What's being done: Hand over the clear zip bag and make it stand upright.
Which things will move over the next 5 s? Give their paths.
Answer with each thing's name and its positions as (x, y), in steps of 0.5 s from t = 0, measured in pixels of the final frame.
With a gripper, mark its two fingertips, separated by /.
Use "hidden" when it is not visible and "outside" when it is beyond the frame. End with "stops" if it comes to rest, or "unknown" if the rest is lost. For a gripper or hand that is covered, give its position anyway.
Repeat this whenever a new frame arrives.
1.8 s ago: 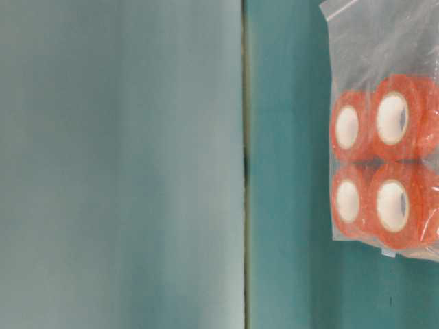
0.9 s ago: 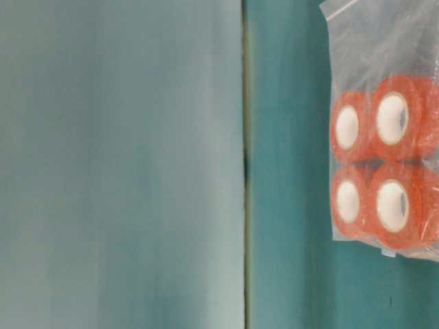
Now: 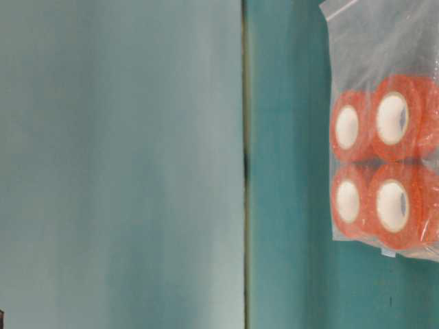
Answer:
clear zip bag with four orange tape rolls: (390, 130) (390, 130) (390, 130) (390, 130) (390, 132) (361, 130) (326, 126) (291, 123) (268, 90) (252, 81) (248, 107)
left gripper: outside outside (340, 40)/(332, 41) (348, 44)/(340, 46) (377, 25)/(370, 24) (331, 37)/(326, 34) (268, 57)/(265, 53) (205, 76)/(204, 71) (170, 74)/(169, 70) (149, 81)/(148, 77) (147, 102)/(146, 99)
right gripper: (2, 312)/(0, 311) (13, 311)/(6, 310) (25, 309)/(13, 308) (25, 310)/(11, 309) (24, 310)/(10, 309) (26, 304)/(12, 303) (28, 297)/(15, 295) (30, 290)/(18, 287) (42, 282)/(22, 285) (61, 284)/(38, 290) (88, 303)/(71, 304)

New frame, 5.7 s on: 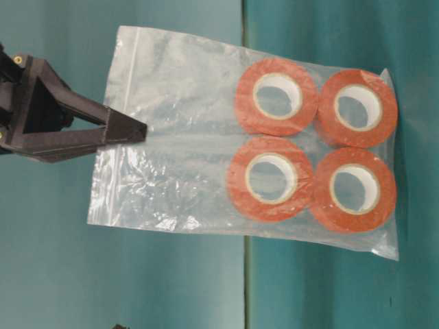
clear zip bag with four orange tape rolls: (241, 144) (224, 137) (216, 134) (224, 139) (234, 139) (236, 137) (237, 136) (247, 136) (254, 138) (257, 140) (258, 139)
left gripper: (145, 133)/(144, 130) (134, 129)/(133, 126) (131, 129)/(130, 126) (139, 133)/(138, 130) (148, 133)/(147, 130) (149, 135)/(148, 132) (148, 138)/(147, 136) (158, 138)/(158, 136) (167, 145)/(166, 142) (172, 148)/(172, 145) (174, 146)/(173, 143)
right gripper: (127, 328)/(118, 325) (125, 328)/(116, 326) (123, 328)/(115, 326) (123, 328)/(115, 326) (123, 328)/(115, 326) (123, 328)/(115, 326) (125, 328)/(117, 327) (129, 328)/(120, 327) (173, 328)/(165, 317) (266, 292)/(249, 278) (321, 224)/(295, 224)

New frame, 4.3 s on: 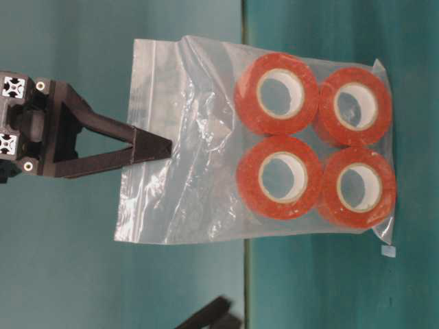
left gripper: (171, 149)/(171, 147) (174, 145)/(173, 143) (174, 147)/(173, 145) (175, 147)/(174, 144) (175, 149)/(174, 147) (173, 148)/(171, 146) (162, 124)/(158, 122) (129, 79)/(130, 76) (99, 38)/(105, 33) outside outside
right gripper: (237, 319)/(225, 299) (315, 245)/(290, 241) (331, 187)/(303, 195) (337, 161)/(311, 172) (335, 154)/(314, 167) stops

